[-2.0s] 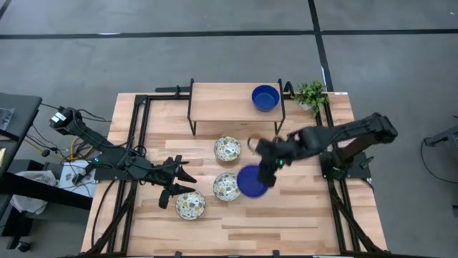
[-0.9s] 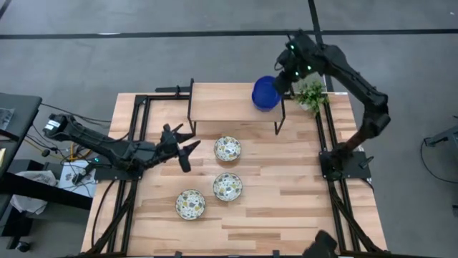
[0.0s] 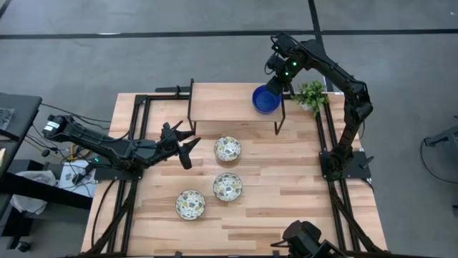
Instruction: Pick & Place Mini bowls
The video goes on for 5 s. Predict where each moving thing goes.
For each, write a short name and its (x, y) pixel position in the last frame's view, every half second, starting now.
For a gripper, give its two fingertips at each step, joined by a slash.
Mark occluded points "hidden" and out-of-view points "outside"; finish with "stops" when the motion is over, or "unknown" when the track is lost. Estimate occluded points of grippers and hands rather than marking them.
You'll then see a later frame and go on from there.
robot's left gripper: (197, 132)/(201, 138) (197, 132)/(201, 138) (199, 136)/(203, 143) (203, 147)/(204, 154) (197, 154)/(199, 161) (190, 161)/(191, 167) (189, 169)/(190, 176) (190, 171)/(191, 178) (188, 176)/(189, 183) (186, 180)/(187, 187) (187, 180)/(188, 188)
robot's right gripper: (272, 88)/(273, 87) (272, 87)/(273, 85) (272, 81)/(274, 79) (273, 71)/(275, 68) (254, 95)/(256, 92) (241, 126)/(242, 122) (234, 148)/(234, 145) (234, 173)/(234, 170) (229, 177)/(229, 174) stops

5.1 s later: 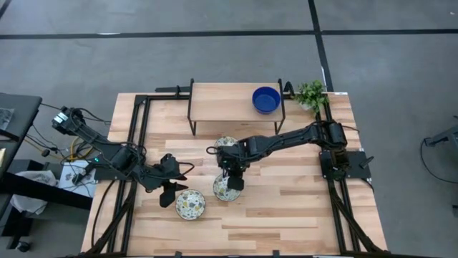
white patterned bowl: (228, 186) (228, 186) (227, 186) (227, 186) (227, 186) (227, 186) (227, 188) (229, 190) (226, 187) (226, 180) (224, 159)
robot's right gripper: (230, 176)/(231, 173) (231, 173)/(232, 170) (233, 176)/(234, 173) (232, 177)/(232, 174) (231, 177)/(232, 173) (233, 179)/(234, 174) (232, 178)/(232, 175) (232, 179)/(232, 179) (228, 176)/(228, 176) (228, 169)/(228, 169) (227, 148)/(227, 148)

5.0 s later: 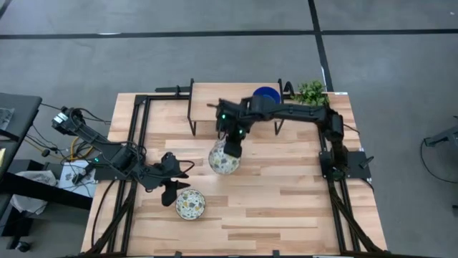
white patterned bowl: (224, 159) (221, 130) (221, 111) (217, 96) (213, 104) (215, 100) stops
robot's left gripper: (189, 178)/(190, 185) (192, 169)/(194, 176) (194, 161)/(196, 168) stops
robot's right gripper: (227, 148)/(227, 148) (226, 121)/(226, 120) (228, 103)/(228, 103) (226, 90)/(226, 90) (222, 96)/(222, 96) (225, 92)/(225, 92) (225, 95)/(225, 95) (225, 96)/(225, 96) (224, 96)/(226, 95) stops

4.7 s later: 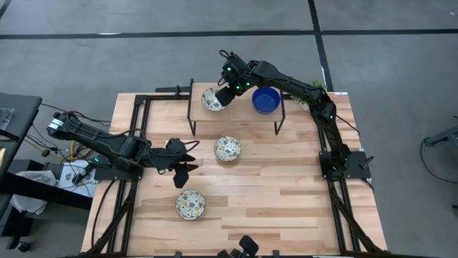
robot's left gripper: (196, 160)/(198, 166) (196, 160)/(198, 167) (196, 160)/(198, 167) (196, 162)/(198, 169) (195, 164)/(197, 170) (194, 169)/(196, 175) (194, 175)/(196, 182) (194, 177)/(196, 184) (194, 185)/(195, 192) (199, 187)/(199, 194) (184, 186)/(182, 194)
robot's right gripper: (224, 97)/(227, 94) (224, 96)/(229, 92) (225, 88)/(230, 84) (225, 86)/(229, 81) (224, 88)/(228, 84) (226, 98)/(229, 93) (226, 104)/(229, 99) (224, 126)/(226, 120) (234, 161)/(234, 155) (245, 173)/(248, 166) (240, 184)/(245, 178)

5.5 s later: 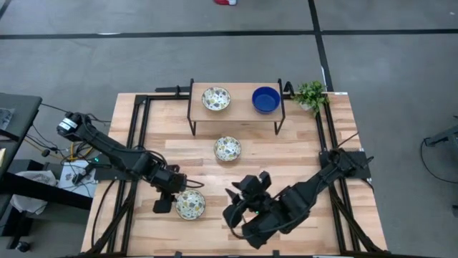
white patterned bowl: (190, 204) (190, 204) (190, 204) (190, 204) (190, 204) (190, 204) (190, 204) (201, 190) (214, 152) (214, 108) (215, 91)
robot's left gripper: (178, 194)/(176, 201) (177, 196)/(175, 203) (177, 196)/(175, 203) (179, 195)/(178, 203) (186, 184)/(187, 194) (188, 185)/(190, 194) (189, 191)/(189, 193) (196, 183)/(197, 183) (211, 144)/(212, 145) (205, 99)/(206, 99) (207, 90)/(207, 90)
robot's right gripper: (227, 190)/(233, 185) (220, 198)/(225, 192) (219, 192)/(224, 187) (217, 190)/(221, 184) (223, 177)/(226, 170) (234, 170)/(236, 163) (236, 166)/(238, 160) (241, 160)/(243, 155) (251, 171)/(250, 169) (252, 175)/(252, 175) (249, 165)/(249, 165)

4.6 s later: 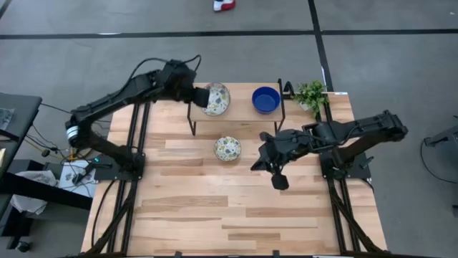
white patterned bowl: (214, 99) (215, 89) (214, 92) (214, 96) stops
robot's left gripper: (207, 97)/(207, 97) (206, 88)/(206, 88) (205, 91)/(205, 91) (205, 96)/(205, 96) (206, 95)/(209, 96) (206, 95)/(209, 96) (206, 94)/(209, 95) (206, 88)/(210, 90) (217, 98)/(220, 102) (220, 137)/(219, 143) (209, 167)/(208, 174)
robot's right gripper: (251, 171)/(251, 171) (248, 167)/(248, 167) (246, 168)/(246, 168) (246, 169)/(246, 169) (246, 169)/(246, 169) (246, 170)/(246, 170) (246, 170)/(246, 170) (246, 170)/(246, 170) (246, 169)/(246, 169) (246, 167)/(246, 165) (237, 162)/(237, 161)

